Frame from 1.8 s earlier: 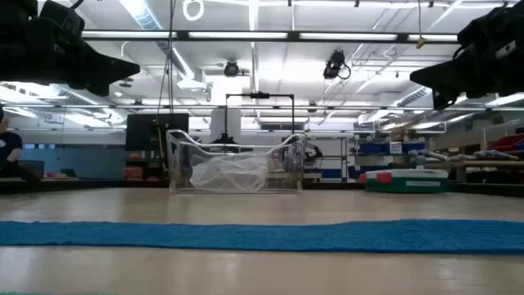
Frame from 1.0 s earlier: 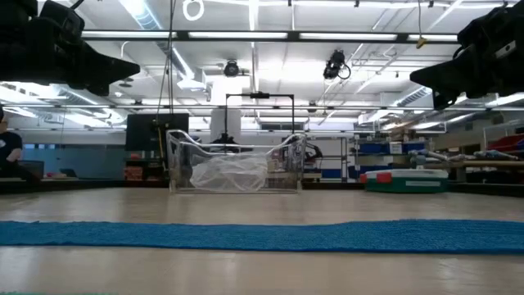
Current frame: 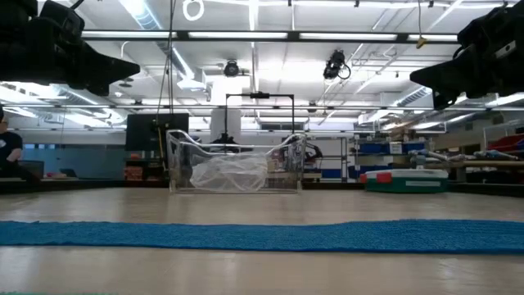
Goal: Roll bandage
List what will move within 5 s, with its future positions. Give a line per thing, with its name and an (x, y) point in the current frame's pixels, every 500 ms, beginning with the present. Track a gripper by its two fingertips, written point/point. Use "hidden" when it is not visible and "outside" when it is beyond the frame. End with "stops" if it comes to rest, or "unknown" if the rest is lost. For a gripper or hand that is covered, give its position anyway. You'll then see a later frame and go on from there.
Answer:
robot's left gripper: (138, 70)/(138, 70) (138, 70)/(138, 69) (138, 69)/(138, 69) (138, 59)/(137, 58) (134, 26)/(134, 26) (132, 21)/(132, 20) (135, 28)/(135, 27) outside outside outside outside
robot's right gripper: (411, 79)/(411, 80) (411, 79)/(411, 80) (411, 79)/(411, 80) (411, 79)/(411, 80) (410, 70)/(410, 70) (418, 10)/(418, 10) outside outside outside outside outside

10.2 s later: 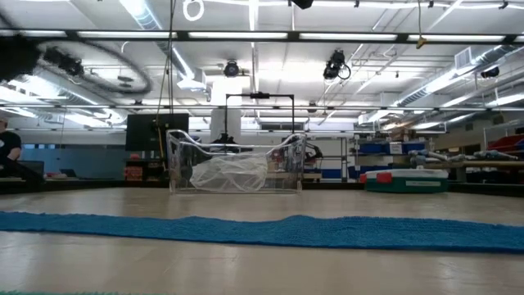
blue bandage: (262, 232) (262, 231) (254, 221) (250, 219) (247, 207) (247, 200) (250, 200) stops
robot's left gripper: outside outside (104, 114)/(104, 114) outside (70, 185)/(70, 186) (128, 115)/(128, 115) (114, 6)/(114, 5) outside outside outside outside
robot's right gripper: outside outside outside outside outside outside outside outside (139, 18)/(140, 36) (98, 88)/(109, 108) (100, 144)/(113, 146)

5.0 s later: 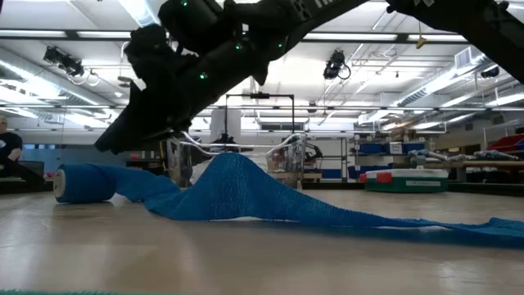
blue bandage: (254, 199) (254, 199) (258, 201) (266, 201) (307, 190) (360, 193) (364, 205) stops
robot's right gripper: (100, 144)/(113, 146) (124, 196)/(136, 191) (162, 194)/(164, 194) (234, 164)/(234, 164) (328, 141)/(328, 141) (361, 124)/(358, 128) (297, 113)/(291, 133) (256, 124)/(258, 147) (247, 152)/(256, 172) (257, 165)/(262, 181) (259, 171)/(260, 183)

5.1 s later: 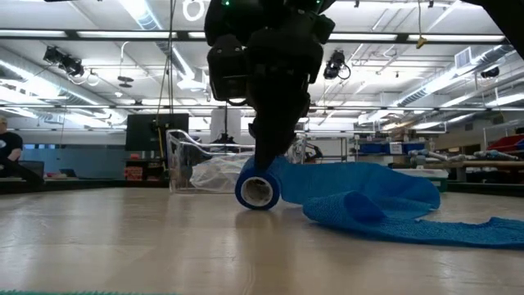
blue bandage: (363, 204) (351, 197) (348, 196) (349, 196) (350, 196) (350, 195) (356, 156) (385, 102) (352, 102) (319, 102) (293, 99)
robot's right gripper: (261, 169)/(259, 181) (272, 137)/(263, 155) (277, 117)/(264, 139) (256, 143)/(247, 154) (275, 179)/(264, 185) (264, 178)/(263, 179) (247, 42)/(247, 42) outside outside outside outside

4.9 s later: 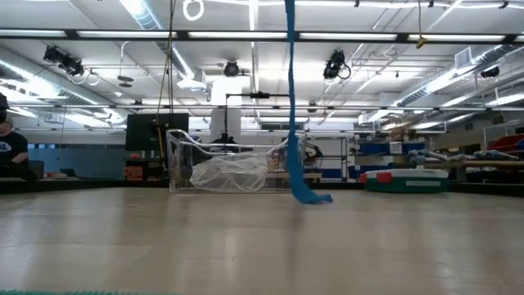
blue bandage: (293, 102) (293, 87) (286, 92) (279, 92) (280, 90) (231, 94) (230, 94) (232, 95) (239, 99) (246, 103) (251, 107)

